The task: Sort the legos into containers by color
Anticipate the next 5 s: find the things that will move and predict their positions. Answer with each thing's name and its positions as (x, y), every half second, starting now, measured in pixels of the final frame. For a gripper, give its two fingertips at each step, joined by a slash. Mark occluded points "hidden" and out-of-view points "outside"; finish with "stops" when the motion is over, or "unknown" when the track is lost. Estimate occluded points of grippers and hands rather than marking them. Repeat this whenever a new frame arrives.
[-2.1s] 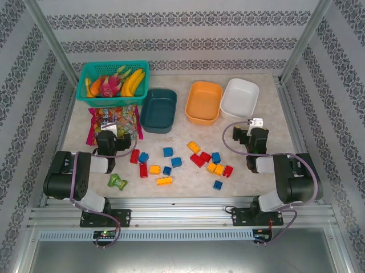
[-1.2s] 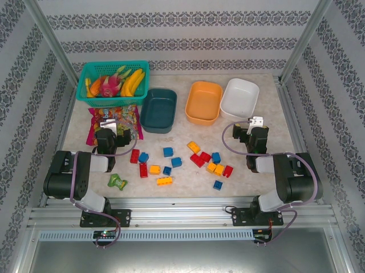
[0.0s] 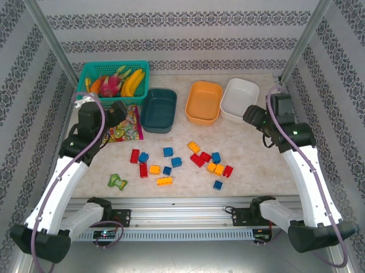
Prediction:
red lego brick: (228, 171) (228, 171) (228, 171) (229, 171) (230, 172) (236, 141) (242, 110) (240, 109) stops
robot's left gripper: (99, 116)/(120, 105) (139, 146)/(159, 144) (154, 154)/(172, 155) (156, 154)/(174, 154) (157, 155)/(175, 155) (165, 138)/(183, 138) (168, 123)/(185, 119) (170, 123)/(187, 118) (178, 102)/(195, 98) (148, 133)/(165, 129) (139, 178)/(150, 166)
robot's right gripper: (251, 114)/(268, 123) (233, 166)/(249, 173) (225, 165)/(237, 174) (225, 166)/(234, 173) (226, 168)/(232, 172) (237, 131)/(242, 135) (242, 105)/(246, 109) (237, 103)/(245, 109) (242, 99)/(251, 106) (213, 140)/(227, 141) (194, 167)/(208, 164)

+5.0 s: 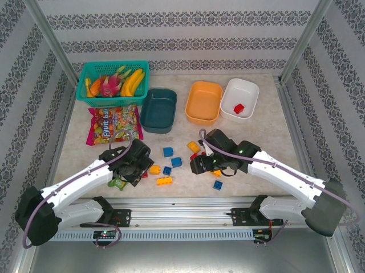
small yellow lego brick: (155, 169) (155, 169) hidden hidden (161, 106) (162, 113) (162, 118) stops
robot's left gripper: (140, 178)/(150, 166) (153, 177)/(158, 164) (154, 175)/(157, 167) (155, 169)/(157, 163) (156, 113)/(161, 108) (158, 119)/(164, 117) (156, 118)/(167, 115) (154, 105)/(173, 102) (157, 146)/(174, 145) (159, 147)/(175, 146) (161, 148)/(176, 146)
robot's right gripper: (194, 167)/(207, 164) (186, 167)/(198, 160) (186, 163)/(198, 156) (187, 162)/(199, 154) (194, 123)/(210, 121) (204, 106)/(220, 111) (207, 114)/(223, 119) (218, 133)/(235, 137) (215, 151)/(228, 152) (212, 157)/(223, 158) (215, 158)/(221, 158)

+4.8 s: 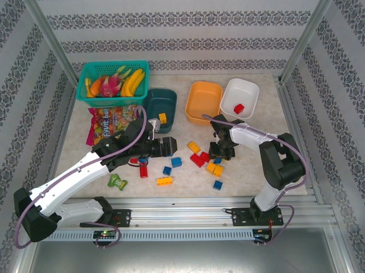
blue lego brick: (217, 159) hidden (202, 106) stops
long yellow lego brick: (164, 181) (164, 181) (164, 181) (164, 181) (164, 181) (164, 181) (164, 181) hidden hidden (167, 175) (168, 155)
robot's left gripper: (160, 148)/(176, 146) (162, 135)/(178, 132) (159, 108)/(173, 101) (161, 109)/(175, 102) (156, 108)/(170, 101) (148, 116)/(162, 111) (149, 142)/(161, 138) (154, 175)/(168, 178) (155, 177)/(167, 187) (161, 182)/(165, 186) (159, 147)/(163, 148)
robot's right gripper: (213, 159)/(221, 160) (211, 133)/(217, 133) (199, 106)/(205, 107) (197, 106)/(207, 108) (202, 82)/(213, 85) (210, 107)/(222, 109) (206, 141)/(217, 140) (202, 169)/(215, 166) (203, 172)/(215, 170) (202, 171)/(214, 169) (201, 153)/(213, 152)

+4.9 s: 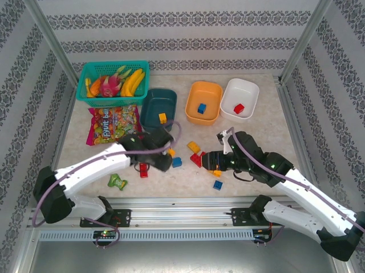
long yellow lego brick: (168, 155) hidden hidden (155, 120) stops
robot's left gripper: (164, 162)/(168, 164) (152, 122)/(157, 122) (152, 122)/(156, 122) (151, 124)/(158, 123) (148, 106)/(160, 103) (136, 124)/(149, 120) (119, 157)/(131, 151) (126, 160)/(137, 154) (128, 158)/(139, 152) (130, 156)/(140, 150) (132, 156)/(143, 150)
robot's right gripper: (202, 160)/(214, 159) (191, 121)/(204, 123) (190, 117)/(202, 121) (192, 120)/(204, 125) (197, 128)/(210, 129) (194, 147)/(206, 143) (163, 162)/(174, 157) (204, 153)/(219, 151) (200, 152)/(214, 153) (201, 152)/(213, 155) (220, 151)/(232, 155)

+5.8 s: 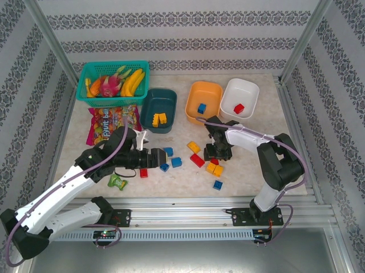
small red lego brick: (214, 160) (218, 152) (237, 99) (233, 99) stops
robot's left gripper: (156, 160)/(168, 159) (165, 156)/(177, 155) (189, 110)/(201, 107) (199, 99)/(211, 96) (185, 106)/(198, 104) (152, 138)/(167, 136) (140, 150)/(154, 153) (141, 155)/(151, 158) (141, 160)/(149, 162) (155, 131)/(162, 132) (186, 105)/(192, 105)
robot's right gripper: (209, 160)/(220, 160) (216, 152)/(222, 152) (235, 97)/(240, 99) (232, 93)/(238, 96) (230, 88)/(240, 93) (198, 122)/(210, 122) (192, 167)/(202, 163) (191, 167)/(201, 163) (190, 168)/(200, 164) (196, 145)/(208, 143) (214, 111)/(227, 115)

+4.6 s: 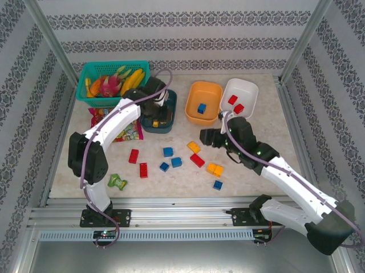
long red lego brick: (133, 156) (133, 156) hidden hidden hidden hidden (133, 156) (134, 156) (133, 156) (123, 153) (123, 153)
robot's left gripper: (162, 119)/(168, 120) (189, 107)/(195, 107) (194, 114)/(200, 114) (191, 114)/(201, 114) (188, 97)/(202, 96) (138, 123)/(153, 119) (100, 168)/(115, 161) (97, 174)/(111, 167) (98, 175)/(112, 168) (111, 168)/(125, 163) (99, 163)/(113, 156)
robot's right gripper: (201, 132)/(214, 131) (216, 110)/(227, 115) (217, 108)/(228, 114) (216, 109)/(227, 115) (214, 115)/(227, 117) (177, 141)/(190, 136) (138, 155)/(151, 151) (127, 152)/(142, 151) (135, 152)/(139, 151) (144, 135)/(150, 134) (119, 151)/(136, 147)

